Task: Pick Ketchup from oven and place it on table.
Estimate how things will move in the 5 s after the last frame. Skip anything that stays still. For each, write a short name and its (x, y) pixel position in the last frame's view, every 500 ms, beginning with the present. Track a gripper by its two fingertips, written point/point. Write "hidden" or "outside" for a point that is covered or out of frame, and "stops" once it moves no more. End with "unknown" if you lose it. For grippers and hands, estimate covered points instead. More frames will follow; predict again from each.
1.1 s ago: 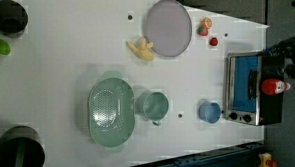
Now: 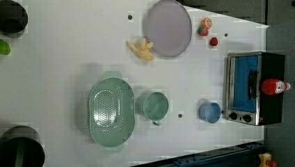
red plush ketchup bottle: (275, 87) (275, 86) (275, 85) (280, 84) (289, 83) (283, 81) (251, 79) (220, 77) (200, 76) (193, 81) (193, 81)
black two-finger robot gripper: outside outside (275, 76)/(274, 95) outside outside outside outside (212, 75)/(226, 89) (192, 74)/(204, 86) (194, 69)/(204, 85) (231, 47)/(240, 66)

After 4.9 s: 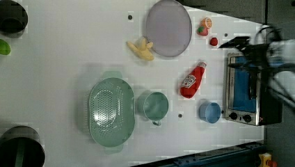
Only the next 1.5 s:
black two-finger robot gripper: (218, 48)/(228, 66) (268, 45)/(277, 68) (274, 50)/(284, 74) (267, 58)/(278, 80)

